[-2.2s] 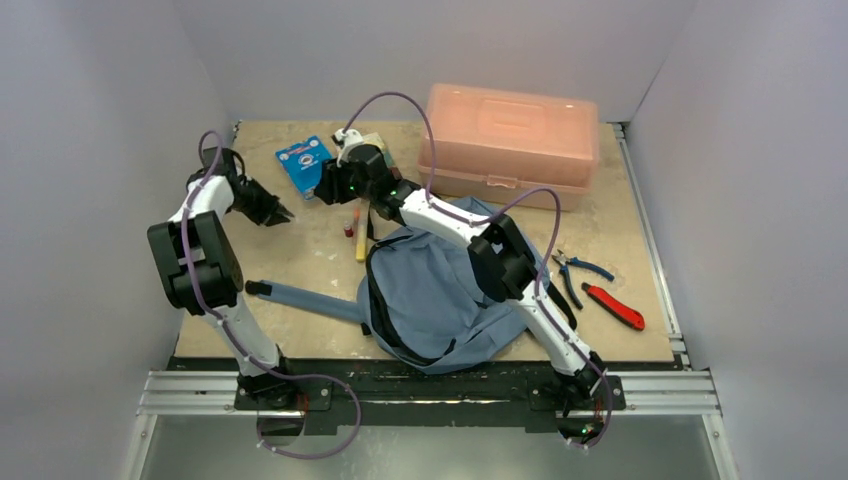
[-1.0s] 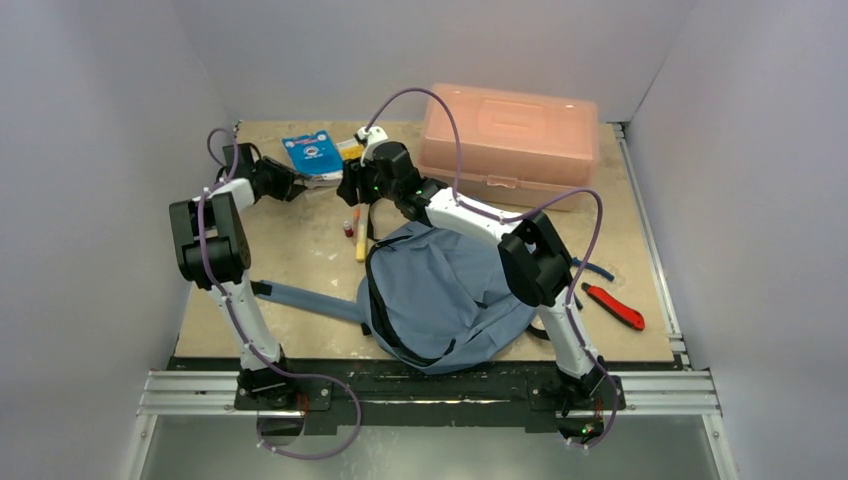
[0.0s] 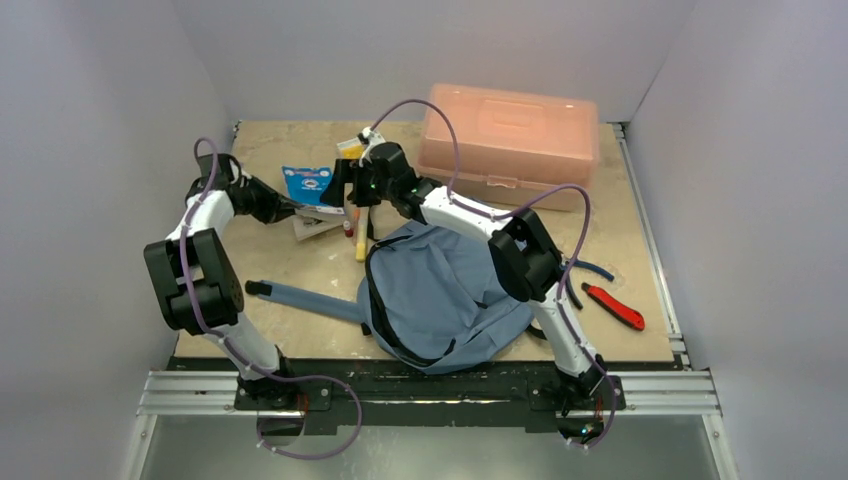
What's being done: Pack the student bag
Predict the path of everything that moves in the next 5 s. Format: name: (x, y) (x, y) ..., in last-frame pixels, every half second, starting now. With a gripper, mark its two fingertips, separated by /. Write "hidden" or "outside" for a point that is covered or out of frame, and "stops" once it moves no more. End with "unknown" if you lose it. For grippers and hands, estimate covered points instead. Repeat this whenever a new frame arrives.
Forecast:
blue book: (313, 200) (318, 203) (318, 204) (307, 205) (323, 181) (353, 174) (374, 174) (383, 153) (373, 150) (379, 148) (384, 145)
small red and white tube: (348, 227) (340, 252) (323, 268) (321, 268) (321, 268) (321, 268) (321, 268) (321, 268) (321, 268) hidden hidden
robot's left gripper: (301, 208)/(301, 206) (302, 203)/(302, 201) (303, 209)/(303, 207) (286, 237)/(304, 215) (259, 229)/(285, 208) (324, 201)/(328, 190) (337, 212)/(344, 206) (372, 215)/(383, 216) (380, 196)/(397, 195) (357, 181)/(369, 174) (364, 176)/(379, 169)
robot's right gripper: (323, 198)/(348, 197) (337, 198)/(357, 208) (333, 200)/(342, 210) (332, 206)/(332, 207) (347, 174)/(347, 174) (395, 185)/(395, 185) (410, 189)/(409, 189) (422, 167)/(421, 168) (400, 175)/(400, 176) (409, 169)/(409, 170) (413, 171)/(413, 172)

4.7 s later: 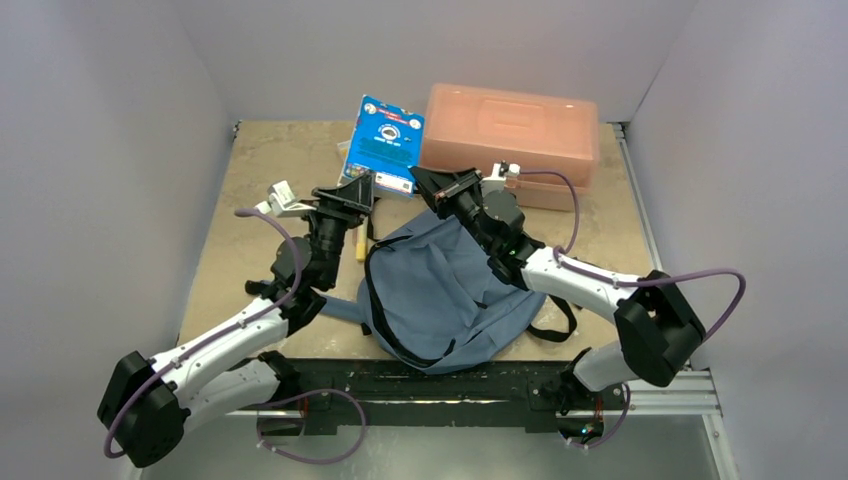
blue book: (383, 147) (384, 143) (317, 169) (239, 211) (276, 240) (340, 268) (377, 283) (403, 285) hidden hidden hidden
robot's left gripper: (357, 178)/(370, 170) (371, 172)/(373, 171) (303, 184)/(310, 182) (229, 236)/(238, 233) (264, 249)/(272, 248) (323, 276)/(329, 275) (355, 285)/(359, 282) (390, 282)/(393, 277) (404, 267)/(407, 264) (443, 261)/(447, 259) (406, 284)/(437, 272)
robot's right gripper: (412, 171)/(412, 172) (412, 174)/(412, 175) (399, 239)/(424, 237) (369, 303)/(396, 278) (402, 274)/(403, 274) (414, 250)/(414, 250) (414, 246)/(414, 246) (408, 242)/(408, 242) (402, 243)/(402, 243) (409, 237)/(409, 237) (419, 242)/(419, 242)

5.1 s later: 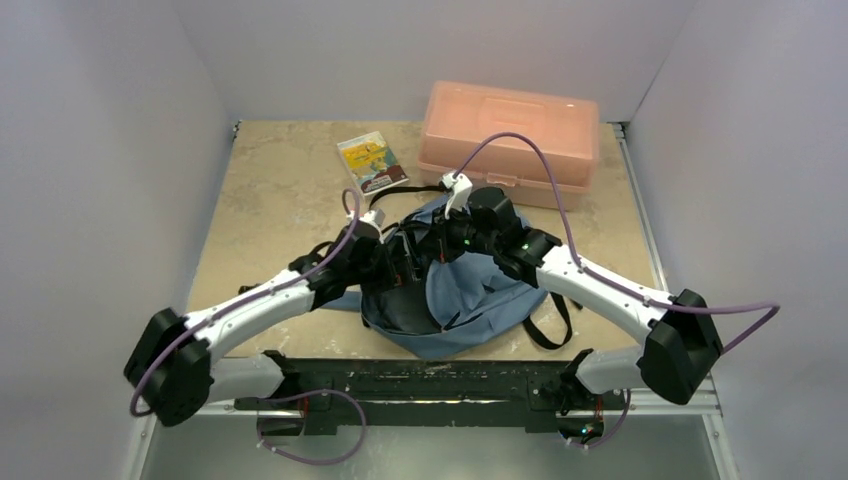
robot's left gripper: (394, 284)/(426, 274) (341, 232)/(373, 221) (332, 194)/(350, 167) (341, 180)/(357, 157) (344, 175)/(357, 154) (348, 174)/(360, 153) (349, 177)/(362, 155) (356, 171)/(364, 156) (359, 171)/(369, 156) (356, 186)/(372, 170) (363, 185)/(375, 171)
robot's right gripper: (419, 246)/(419, 246) (401, 291)/(417, 274) (370, 288)/(384, 264) (344, 163)/(368, 153) (370, 177)/(381, 174) (372, 184)/(373, 184) (369, 186)/(369, 186) (368, 187)/(368, 187) (364, 189)/(372, 187) (374, 190)/(403, 182) (369, 188)/(396, 183)

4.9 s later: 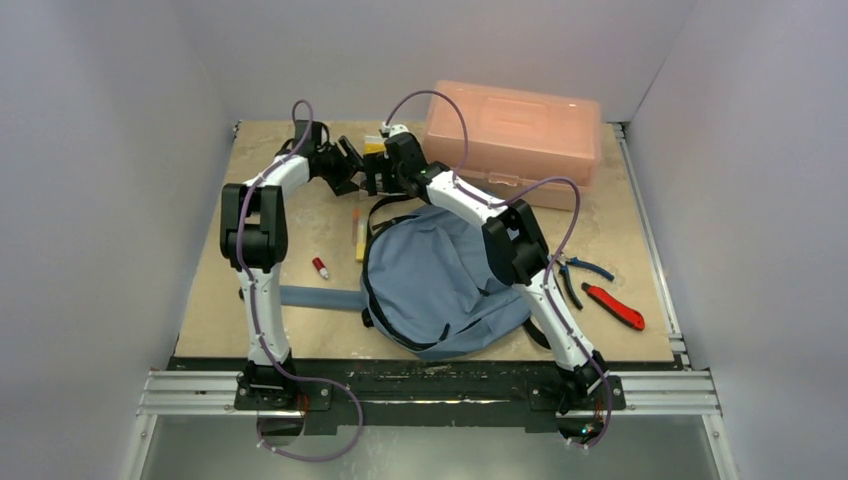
yellow book: (384, 166) (384, 163) (367, 167) (345, 171) (339, 179) (335, 186) (332, 188) (334, 203) stops
orange pen: (355, 225) (355, 225) (350, 228) (345, 231) (342, 232) (342, 232) (344, 236) (346, 243) stops
robot's left gripper: (361, 187)/(375, 172) (369, 181)/(375, 172) (363, 181)/(364, 180) (332, 162)/(333, 160) (325, 164)/(326, 163) (327, 183)/(327, 182) (322, 201)/(324, 199) (311, 232)/(325, 215) (321, 235)/(328, 210) (320, 235)/(323, 203) (324, 219)/(325, 207)
robot's right gripper: (369, 188)/(397, 183) (375, 187)/(386, 185) (368, 192)/(395, 187) (356, 191)/(382, 200) (349, 174)/(363, 194) (349, 177)/(359, 192) (354, 184)/(354, 184) (354, 187)/(354, 187) (352, 199)/(365, 198) (351, 208)/(366, 203) (351, 208)/(367, 203)

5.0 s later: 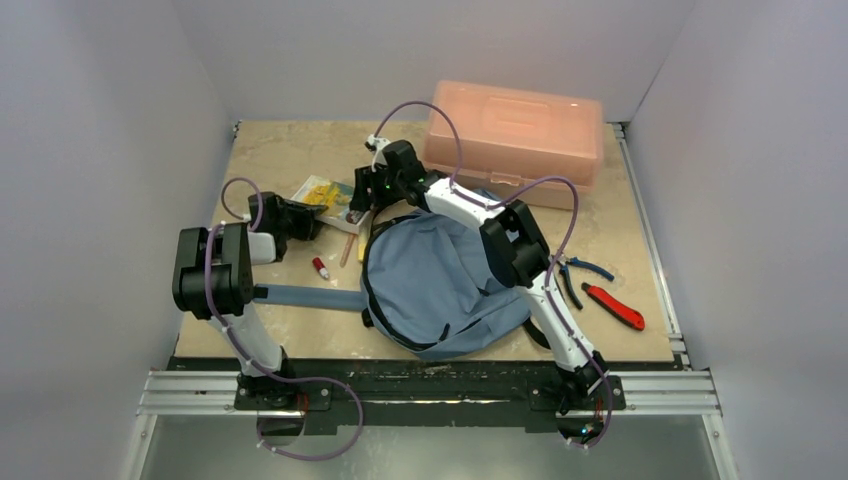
yellow book: (330, 204) (329, 190) (334, 174) (350, 185) (380, 201) (392, 270) (400, 291) (395, 281) (314, 239) (249, 251) (265, 259)
robot's left gripper: (324, 218)/(325, 207) (320, 201)/(319, 195) (320, 177)/(320, 172) (333, 207)/(337, 197) (297, 213)/(315, 209) (342, 218)/(363, 234) (364, 258)/(373, 285) (370, 281)/(370, 287) (305, 248)/(312, 247) (244, 268)/(253, 264) (254, 274)/(262, 270)
robot's right gripper: (351, 208)/(367, 203) (366, 182)/(389, 190) (370, 166)/(381, 186) (382, 189)/(383, 193) (415, 181)/(417, 181) (421, 256)/(421, 252) (434, 274)/(432, 269) (429, 261)/(427, 256) (422, 220)/(443, 205) (362, 278)/(395, 259) (369, 267)/(384, 259)

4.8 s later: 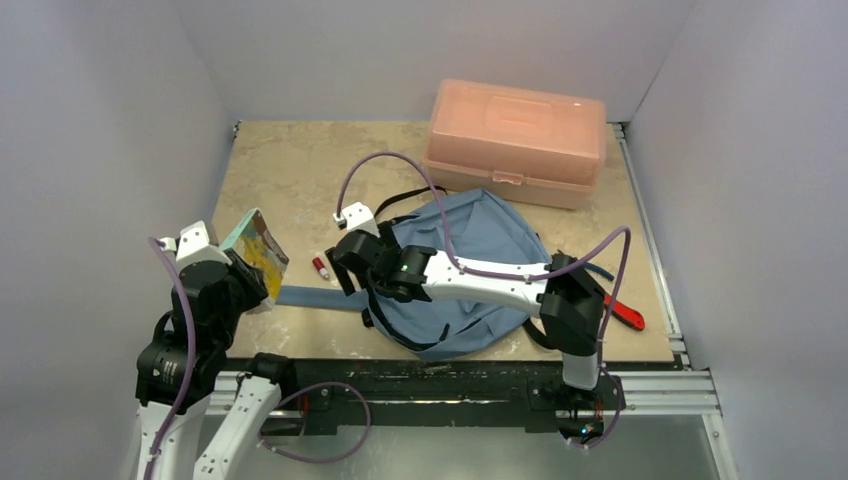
yellow book: (256, 259) (285, 260) (341, 261) (382, 257) hidden hidden (439, 272) (435, 271) hidden hidden hidden
robot's left gripper: (250, 273)/(259, 269) (274, 271)/(282, 268) (350, 264)/(354, 260) (374, 264)/(377, 259) (425, 266)/(429, 261) (446, 268)/(462, 249) (401, 274)/(427, 261) (382, 276)/(404, 277) (359, 278)/(382, 277) (370, 286)/(390, 286) (323, 293)/(351, 290)
robot's right gripper: (349, 272)/(383, 255) (384, 254)/(384, 254) (411, 221)/(411, 221) (404, 218)/(404, 218) (401, 218)/(401, 218) (408, 220)/(408, 220) (415, 224)/(415, 224) (412, 237)/(436, 229) (454, 285)/(475, 279) (431, 332)/(451, 321) (453, 313)/(469, 312)

